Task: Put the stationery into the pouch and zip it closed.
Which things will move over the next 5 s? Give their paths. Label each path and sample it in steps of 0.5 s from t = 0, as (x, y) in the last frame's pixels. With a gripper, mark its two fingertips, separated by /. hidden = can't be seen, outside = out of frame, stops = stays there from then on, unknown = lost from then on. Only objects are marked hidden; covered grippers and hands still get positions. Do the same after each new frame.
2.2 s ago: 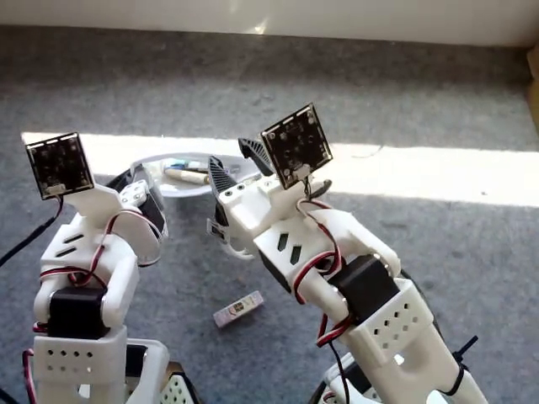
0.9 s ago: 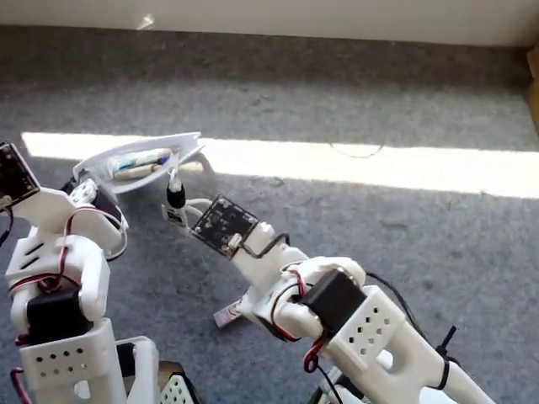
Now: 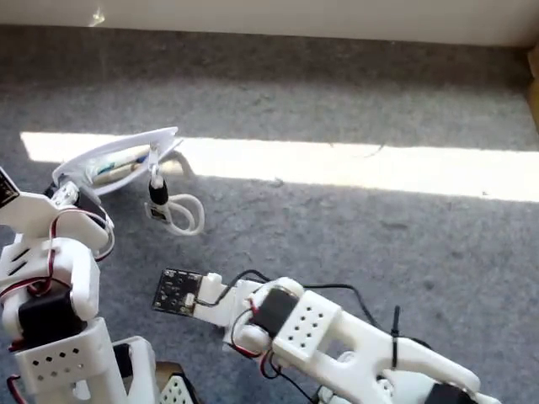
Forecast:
white mesh zipper pouch: (118, 162) (118, 162) (124, 163) (131, 163) (148, 165) (192, 175) (196, 177) stops
lilac eraser: hidden hidden hidden hidden hidden hidden (298, 166) (272, 171) (227, 172) (203, 165) (198, 170)
cream pen: (115, 173) (115, 174) (120, 174) (126, 174) (141, 175) (184, 178) (189, 179) stops
left gripper: (58, 179)/(67, 176) (58, 179)/(67, 176) (65, 177)/(73, 174) (73, 175)/(81, 172) (89, 173)/(97, 169) (131, 169)/(139, 167) (136, 169)/(144, 167) stops
right gripper: (238, 326)/(247, 294) (237, 321)/(236, 297) (249, 296)/(251, 281) (263, 267)/(272, 256) (278, 236)/(292, 229) (293, 195)/(310, 191) (286, 165)/(308, 164) (258, 162)/(282, 158) (213, 170)/(238, 160) (188, 160)/(213, 150) (184, 165)/(207, 156)

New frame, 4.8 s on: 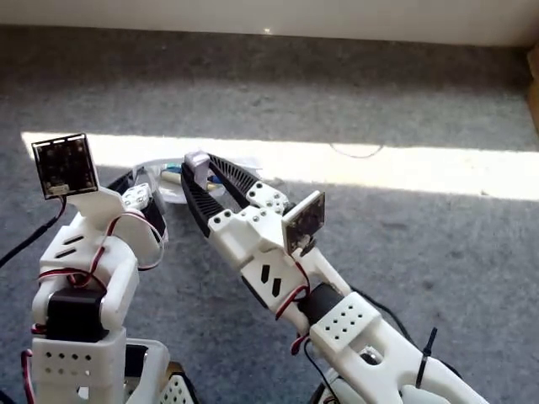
lilac eraser: (198, 168) (198, 172) (208, 179) (204, 198) (193, 196) (183, 185) (176, 179) stops
right gripper: (184, 163)/(207, 154) (184, 167)/(207, 158) (193, 181)/(217, 169) (191, 200)/(213, 185) (181, 198)/(206, 184) (178, 198)/(203, 179) (193, 198)/(219, 177) (219, 205)/(248, 183) (219, 224)/(247, 200) (211, 231)/(237, 209) (206, 227)/(230, 208)

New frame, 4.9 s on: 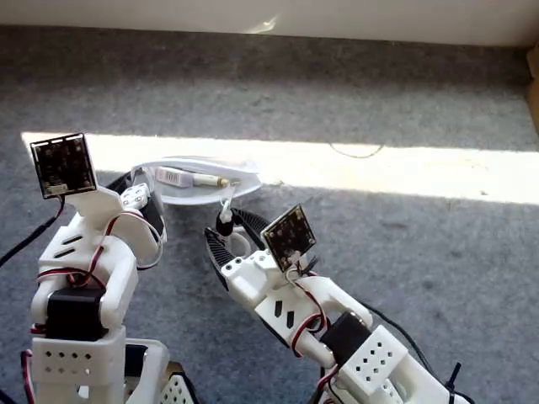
white mesh zipper pouch: (195, 180) (195, 180) (195, 180) (195, 180) (195, 180) (195, 180) (195, 180) (199, 184) (206, 183) (217, 181) (238, 179)
lilac eraser: (174, 178) (174, 178) (174, 178) (174, 178) (174, 178) (174, 178) (174, 178) (175, 180) hidden hidden (228, 165)
cream pen: (195, 179) (195, 179) (195, 179) (195, 179) (195, 179) (195, 179) (195, 179) (197, 185) hidden hidden (244, 191)
left gripper: (134, 170)/(142, 168) (134, 170)/(142, 168) (134, 170)/(142, 168) (134, 170)/(142, 168) (134, 170)/(142, 168) (134, 170)/(142, 168) (134, 170)/(142, 168) (135, 171)/(143, 169) (148, 170)/(169, 171) (170, 170)/(205, 173) (210, 174)/(247, 179)
right gripper: (206, 227)/(231, 208) (206, 227)/(226, 211) (206, 226)/(223, 212) (208, 224)/(230, 205) (209, 223)/(232, 203) (207, 219)/(232, 200) (206, 216)/(227, 203) (209, 229)/(226, 218) (218, 250)/(233, 238) (227, 267)/(242, 254) (230, 263)/(251, 248)

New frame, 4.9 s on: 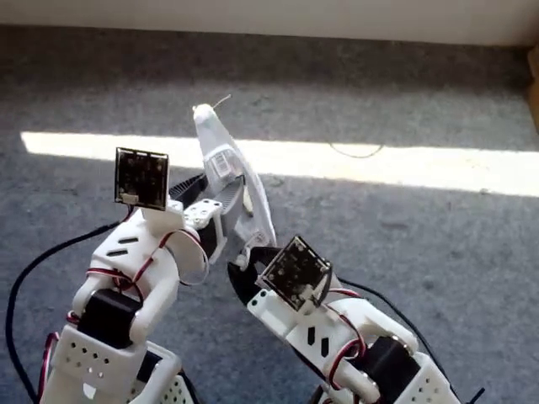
white mesh zipper pouch: (235, 179) (249, 177) (257, 175) (239, 183) (207, 199) (203, 200) (206, 193) (219, 189) (240, 181) (264, 170) (291, 166)
lilac eraser: (223, 166) (246, 164) (259, 162) (259, 161) hidden hidden hidden hidden (227, 162) (260, 157) hidden
cream pen: (243, 192) (248, 187) (251, 185) (238, 185) (215, 184) (210, 188) (206, 192) (217, 189) (240, 184) (262, 185) hidden
left gripper: (208, 173)/(243, 176) (219, 178)/(263, 190) (230, 187)/(280, 208) (226, 192)/(276, 216) (194, 194)/(248, 219) (150, 220)/(210, 239) (118, 229)/(177, 239) (129, 204)/(180, 210) (157, 168)/(202, 173) (205, 170)/(249, 183) (236, 172)/(275, 185)
right gripper: (230, 263)/(251, 248) (230, 264)/(251, 248) (231, 265)/(251, 249) (234, 260)/(253, 244) (236, 247)/(253, 233) (236, 227)/(256, 217) (244, 215)/(264, 207) (247, 231)/(265, 223) (242, 247)/(263, 238) (241, 248)/(263, 238) (242, 253)/(263, 238)

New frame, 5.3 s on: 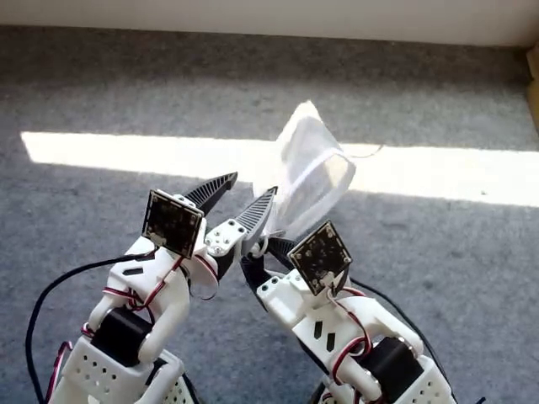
white mesh zipper pouch: (303, 172) (318, 207) (330, 199) (335, 202) (336, 219) (338, 236) (340, 248) (325, 225) (314, 219) (313, 217) (311, 215)
left gripper: (237, 173)/(277, 187) (221, 181)/(267, 200) (210, 188)/(259, 211) (217, 197)/(260, 227) (243, 211)/(272, 248) (270, 225)/(284, 269) (291, 233)/(293, 276) (291, 235)/(288, 256) (287, 237)/(285, 256) stops
right gripper: (242, 253)/(263, 238) (248, 244)/(268, 231) (264, 227)/(285, 218) (271, 233)/(292, 223) (272, 260)/(292, 247) (272, 287)/(292, 270) (273, 304)/(293, 285) (279, 286)/(299, 271) (290, 262)/(312, 251) (314, 236)/(335, 231) (327, 232)/(350, 226)

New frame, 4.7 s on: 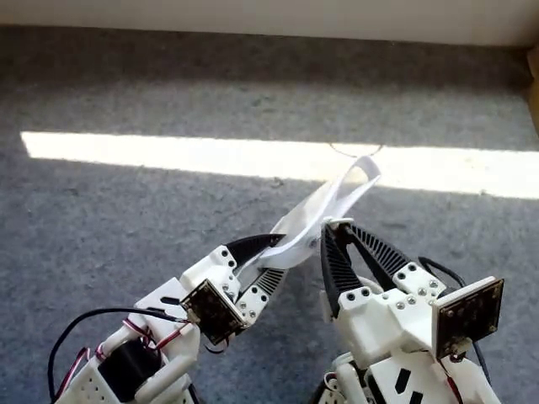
white mesh zipper pouch: (313, 215) (310, 215) (306, 214) (303, 214) (300, 212) (300, 212) (303, 219) (305, 222) (301, 217) (297, 213) (292, 214)
left gripper: (286, 235)/(285, 252) (285, 235)/(284, 251) (283, 235)/(283, 249) (281, 235)/(283, 248) (275, 233)/(281, 248) (275, 233)/(281, 248) (270, 225)/(290, 252) (275, 222)/(296, 254) (281, 229)/(291, 251) (278, 230)/(285, 248) (272, 228)/(280, 245)
right gripper: (325, 224)/(345, 222) (328, 239)/(353, 229) (331, 253)/(362, 236) (326, 262)/(364, 236) (286, 249)/(342, 210) (282, 255)/(303, 235) (286, 263)/(307, 244) (290, 268)/(312, 251) (291, 264)/(313, 250) (297, 252)/(319, 241) (323, 209)/(344, 203)

